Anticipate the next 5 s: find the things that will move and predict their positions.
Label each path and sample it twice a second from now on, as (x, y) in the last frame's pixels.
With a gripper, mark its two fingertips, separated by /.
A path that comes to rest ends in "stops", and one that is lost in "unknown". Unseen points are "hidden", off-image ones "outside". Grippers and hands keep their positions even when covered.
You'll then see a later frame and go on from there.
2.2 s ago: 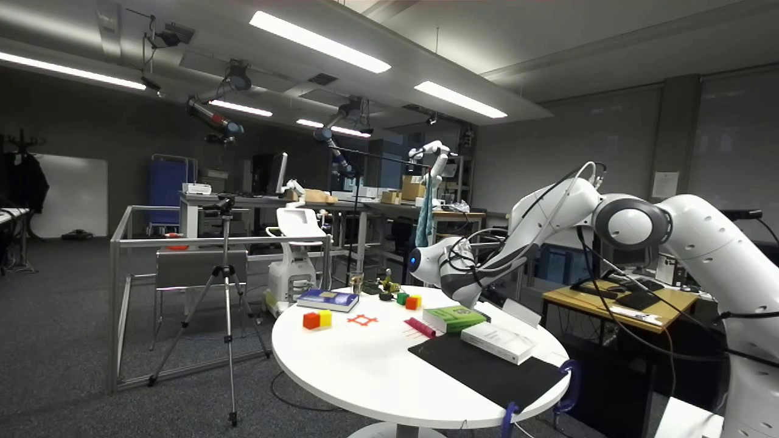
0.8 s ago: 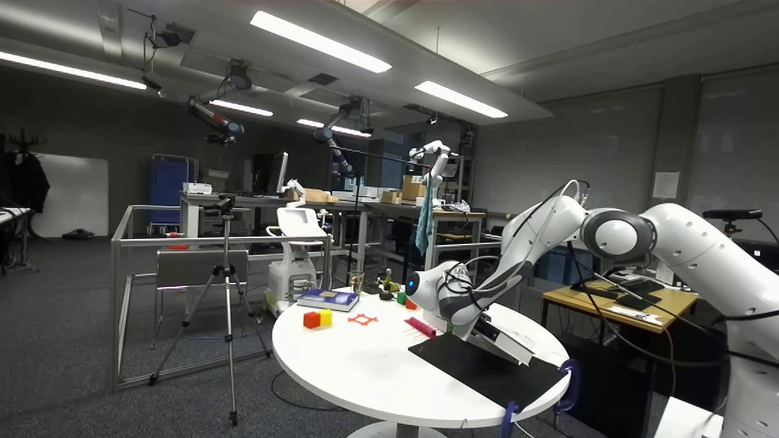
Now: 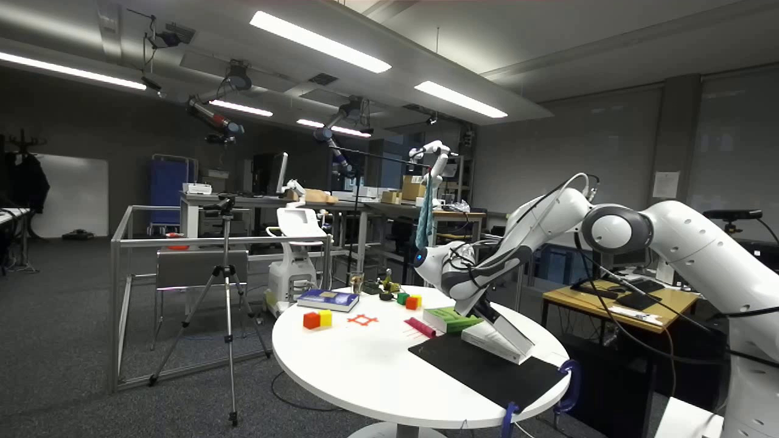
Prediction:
dark blue hardcover book: (504, 328) (508, 313) (510, 304) (509, 306) (506, 316) (506, 321) (507, 323) (510, 326) (517, 329) (523, 333) (523, 331)
gripper: (488, 304)/(480, 315) (492, 293)/(485, 304) (491, 284)/(487, 296) (492, 288)/(488, 300) (491, 294)/(487, 306) (488, 309)/(484, 321) (489, 311)/(486, 322) (495, 314)/(492, 326) (501, 317)/(497, 329) (508, 320)/(504, 332) (510, 317)/(505, 329)

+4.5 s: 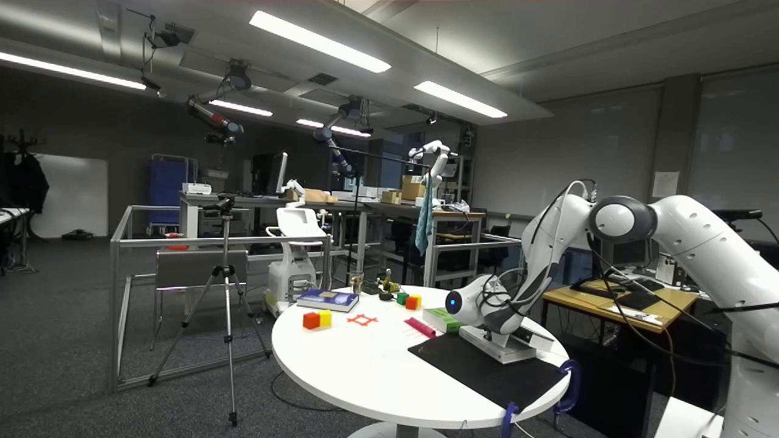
dark blue hardcover book: (523, 333) (523, 331) (523, 328) (521, 328) (518, 328) (513, 326) (509, 326) stops
gripper: (508, 320)/(503, 332) (510, 318)/(505, 330) (506, 312)/(500, 323) (504, 311)/(498, 323) (502, 311)/(497, 322) (496, 309)/(491, 320) (492, 311)/(487, 323) (492, 309)/(486, 321) (492, 308)/(486, 319) (493, 303)/(484, 319) (493, 299)/(482, 318)

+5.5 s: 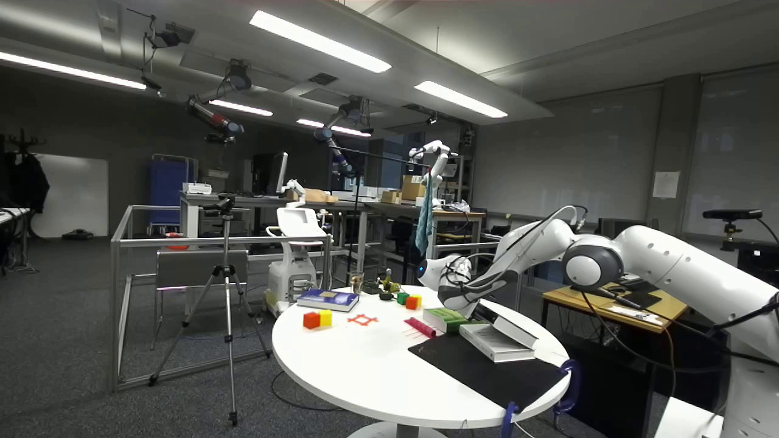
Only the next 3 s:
gripper: (493, 299)/(481, 318) (488, 298)/(475, 315) (479, 294)/(466, 311) (477, 287)/(464, 303) (470, 282)/(455, 296) (477, 280)/(463, 292) (492, 276)/(477, 287)

